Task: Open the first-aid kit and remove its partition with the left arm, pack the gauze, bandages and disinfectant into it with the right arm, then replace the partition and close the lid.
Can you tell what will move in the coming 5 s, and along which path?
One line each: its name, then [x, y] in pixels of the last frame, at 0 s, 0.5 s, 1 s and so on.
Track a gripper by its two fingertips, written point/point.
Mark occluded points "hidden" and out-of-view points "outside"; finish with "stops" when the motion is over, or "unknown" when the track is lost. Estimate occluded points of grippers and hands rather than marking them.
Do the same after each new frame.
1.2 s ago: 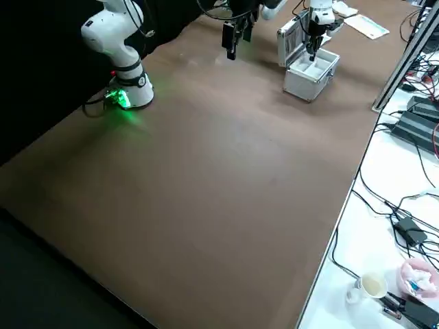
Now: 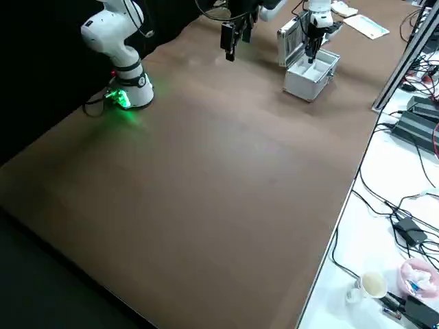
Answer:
silver first-aid kit lid: [294, 36] [294, 36] [295, 36] [296, 36] [296, 36] [296, 36] [296, 36] [301, 42] [308, 49] [316, 57] [316, 58]
right gripper: [310, 63]/[313, 59] [314, 53]/[319, 48] [319, 43]/[324, 37] outside outside outside [290, 22]/[294, 19] [300, 17]/[304, 14] [314, 11]/[317, 9] [328, 5]/[331, 3] outside

